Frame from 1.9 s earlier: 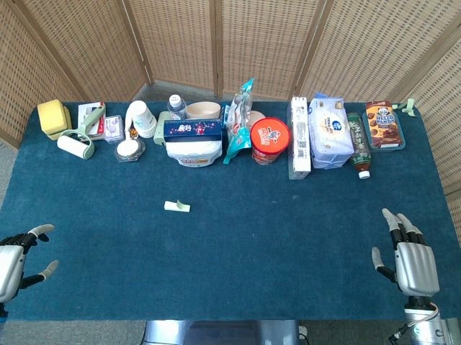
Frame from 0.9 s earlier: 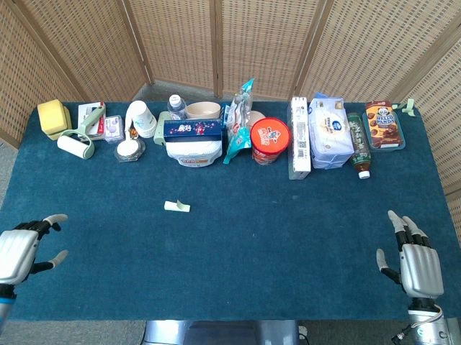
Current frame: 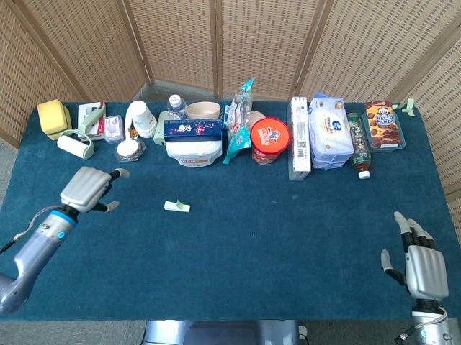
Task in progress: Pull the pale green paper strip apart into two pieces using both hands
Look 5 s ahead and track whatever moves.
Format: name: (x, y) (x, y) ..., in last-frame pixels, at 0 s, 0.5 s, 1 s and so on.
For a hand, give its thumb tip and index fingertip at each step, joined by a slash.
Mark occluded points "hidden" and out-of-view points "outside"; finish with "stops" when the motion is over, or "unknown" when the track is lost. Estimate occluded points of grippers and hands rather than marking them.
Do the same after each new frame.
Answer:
pale green paper strip: (177, 207) (177, 207) (177, 207) (177, 207) (177, 207) (177, 207) (178, 206) (178, 206) (178, 206) (164, 193) (162, 200)
small pale green paper piece: (178, 206) (178, 206) (178, 206) (178, 206) (178, 206) (178, 206) (178, 206) (179, 206) (179, 205) (166, 193) (163, 202)
left robot hand: (118, 203)/(128, 175) (135, 204)/(145, 183) (149, 209)/(158, 190) (163, 212)/(170, 195) (169, 213)/(176, 199) (170, 213)/(175, 201) (170, 210)/(174, 201) (171, 209)/(174, 201) (171, 208)/(175, 201) (156, 196)/(160, 188) (154, 201)/(158, 195)
right robot hand: (384, 251)/(396, 213) (386, 250)/(398, 212) (391, 251)/(404, 214) (396, 254)/(411, 216) (402, 256)/(418, 219) (406, 259)/(422, 222) (407, 260)/(424, 223) (408, 262)/(426, 224) (410, 262)/(428, 224) (398, 254)/(413, 217) (359, 243)/(367, 206)

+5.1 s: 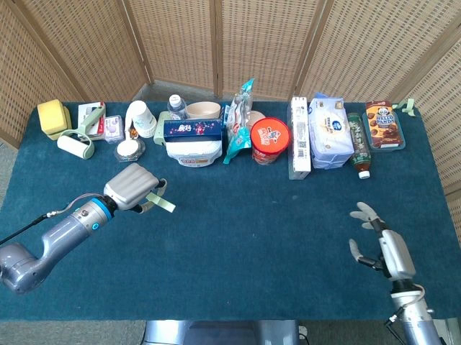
pale green paper strip: (161, 202) (176, 211) (187, 215) (192, 216) (196, 217) (199, 217) (204, 218) (209, 219) (211, 220) stops
small pale green paper piece: (163, 203) (178, 212) (189, 216) (193, 217) (198, 218) (201, 218) (205, 219) (210, 220) (213, 222) stops
left robot hand: (153, 203)/(158, 196) (168, 210)/(173, 203) (179, 212)/(184, 208) (184, 212)/(189, 208) (188, 213)/(193, 209) (191, 212)/(196, 209) (196, 214)/(201, 210) (201, 215)/(206, 211) (204, 216)/(209, 212) stops
right robot hand: (352, 241)/(358, 203) (313, 234)/(312, 198) (296, 228)/(293, 197) (290, 222)/(287, 199) (280, 225)/(279, 197) (272, 231)/(268, 216) (258, 234)/(253, 214) (247, 236)/(240, 214) (240, 238)/(232, 215) (235, 240)/(227, 217) (233, 240)/(225, 217)

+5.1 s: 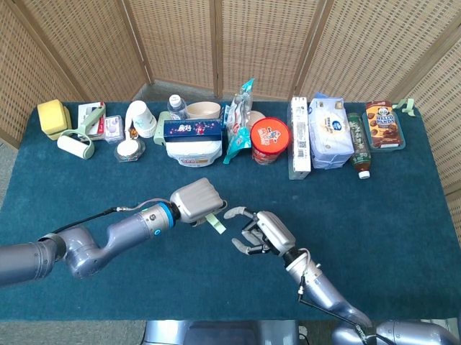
right robot hand: (233, 239)/(225, 217) (228, 241)/(220, 219) (228, 244)/(220, 221) (227, 242)/(220, 225) (228, 239)/(223, 225) (227, 237)/(225, 229) (227, 236)/(225, 229) (227, 233)/(227, 229) (229, 230)/(229, 228) stops

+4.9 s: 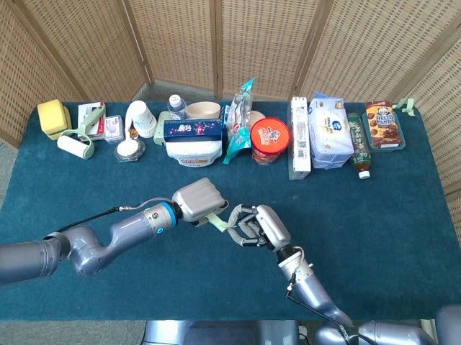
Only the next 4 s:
pale green paper strip: (215, 221) (203, 215) (193, 214) (191, 213) (193, 213) (186, 216) stops
small pale green paper piece: (220, 224) (227, 223) (247, 226) (283, 234) stops
left robot hand: (209, 218)/(214, 214) (198, 215)/(203, 210) (185, 212)/(190, 207) (183, 211)/(188, 205) (185, 211)/(190, 205) (184, 216)/(203, 196) (158, 209)/(176, 180) (91, 225)/(96, 190) (34, 262)/(28, 226)
right robot hand: (230, 229)/(230, 226) (237, 228)/(237, 225) (252, 227)/(253, 222) (282, 228)/(277, 216) (305, 227)/(303, 192) (317, 222)/(318, 186) (326, 220)/(328, 185) (343, 223)/(343, 190) (367, 232)/(370, 200)

